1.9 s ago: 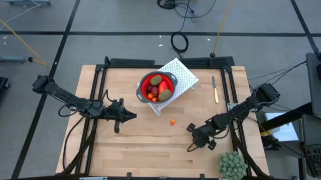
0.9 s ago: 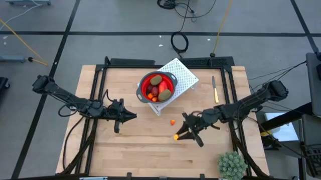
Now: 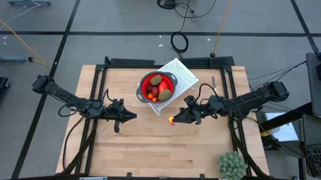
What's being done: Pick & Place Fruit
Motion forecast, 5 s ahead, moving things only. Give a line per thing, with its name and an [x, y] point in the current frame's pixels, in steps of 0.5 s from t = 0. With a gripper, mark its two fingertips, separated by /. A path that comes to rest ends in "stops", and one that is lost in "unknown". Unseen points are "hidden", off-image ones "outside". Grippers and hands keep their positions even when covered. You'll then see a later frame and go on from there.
orange fruit piece: [171, 119] [171, 120] [170, 116] [170, 115] [171, 115] [172, 113] [174, 112] stops
robot's left gripper: [137, 116]/[137, 117] [137, 112]/[137, 116] [139, 111]/[138, 116] [152, 113]/[151, 119] [166, 113]/[166, 120] [172, 113]/[173, 118] [171, 111]/[173, 116] [172, 108]/[174, 112] [172, 110]/[174, 114] stops
robot's right gripper: [172, 120]/[171, 119] [171, 121]/[170, 120] [170, 118]/[169, 114] [169, 114]/[169, 109] [171, 116]/[172, 113] stops

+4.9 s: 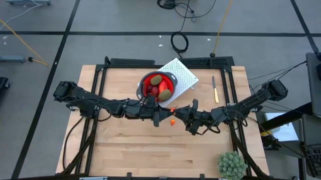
orange fruit piece: [173, 111] [173, 109] [171, 105] [170, 100] [169, 95] [160, 91] [152, 86] [148, 85] [148, 85] [149, 86] [150, 88]
robot's left gripper: [174, 111]/[174, 112] [173, 110]/[174, 112] [173, 107]/[174, 108] [173, 101]/[174, 103] [169, 95]/[170, 97] [163, 90]/[165, 93] [154, 84]/[155, 87] [146, 85]/[148, 88] [146, 86]/[147, 88] [147, 83]/[149, 86] [150, 88]/[152, 90]
robot's right gripper: [173, 114]/[173, 111] [172, 115]/[173, 110] [173, 111]/[175, 105] [180, 111]/[181, 105] [190, 104]/[190, 104] [193, 108]/[193, 108] [198, 107]/[198, 106] [204, 111]/[204, 111] [210, 111]/[210, 111] stops

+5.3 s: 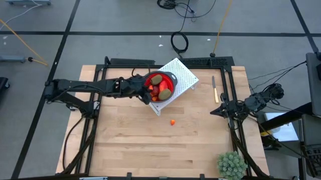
robot's left gripper: [150, 88]/[152, 90] [148, 84]/[152, 89] [151, 85]/[153, 89] [150, 101]/[151, 101] [147, 107]/[147, 107] [134, 104]/[135, 104] [127, 104]/[127, 104] [126, 108]/[126, 108] [124, 109]/[124, 110] [121, 109]/[121, 110] [120, 110]/[120, 110]
robot's right gripper: [210, 113]/[210, 113] [210, 113]/[210, 113] [210, 116]/[210, 116] [204, 127]/[204, 127] [199, 130]/[199, 130] [188, 127]/[188, 127] [179, 124]/[179, 124] [174, 123]/[174, 123] [172, 125]/[172, 125] [172, 123]/[172, 123] [173, 122]/[175, 122]

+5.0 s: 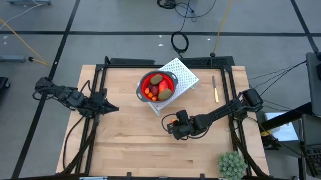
orange fruit piece: [173, 122] hidden hidden hidden hidden hidden hidden hidden hidden hidden [188, 118]
robot's left gripper: [120, 110]/[120, 110] [118, 109]/[118, 109] [118, 109]/[118, 110] [118, 109]/[118, 110] [118, 109]/[118, 110] [118, 109]/[118, 110] [118, 109]/[118, 110] [118, 109]/[118, 109] [118, 109]/[118, 110] [119, 110]/[119, 110] [128, 111]/[128, 112]
robot's right gripper: [173, 122]/[175, 122] [170, 120]/[176, 119] [170, 119]/[175, 118] [170, 120]/[175, 119] [168, 122]/[173, 120] [169, 125]/[174, 123] [171, 127]/[176, 125] [172, 127]/[175, 126] [170, 127]/[172, 125] [174, 120]/[174, 117] [184, 118]/[183, 114]

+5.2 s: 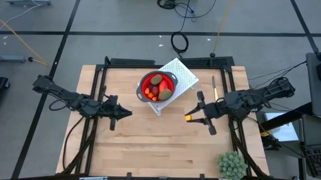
orange fruit piece: [188, 118] [190, 121] [189, 122] [184, 122] [175, 119] [171, 117] [169, 118] [166, 119] [165, 118] stops
robot's left gripper: [132, 113]/[132, 114] [137, 117]/[137, 117] [138, 116]/[138, 117] [141, 115]/[141, 117] [149, 115]/[147, 123] [162, 115]/[161, 122] [167, 116]/[167, 122] [168, 114]/[168, 120] [168, 116]/[168, 122] [169, 114]/[169, 119] [169, 114]/[169, 117]
robot's right gripper: [187, 120]/[185, 115] [189, 124]/[187, 119] [189, 123]/[187, 119] [183, 125]/[182, 121] [173, 121]/[171, 116] [169, 121]/[168, 116] [168, 121]/[167, 116] [165, 122]/[165, 117] [163, 119]/[163, 114] stops

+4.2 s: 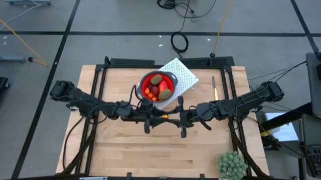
orange fruit piece: [165, 117] [165, 117] [165, 116] [165, 116] [165, 116] [165, 112] [164, 103] [158, 95] [152, 86] hidden hidden
robot's left gripper: [169, 114]/[169, 120] [169, 113]/[169, 118] [169, 114]/[169, 117] [169, 114]/[169, 117] [169, 116]/[169, 119] [169, 111]/[169, 116] [168, 100]/[169, 105] [165, 90]/[167, 94] [154, 83]/[156, 87] [149, 83]/[151, 86] [149, 84]/[152, 88]
robot's right gripper: [163, 119]/[163, 114] [163, 119]/[163, 114] [164, 119]/[163, 114] [165, 123]/[164, 114] [171, 119]/[171, 110] [185, 113]/[185, 111] [198, 115]/[197, 114] [206, 112]/[206, 112] stops

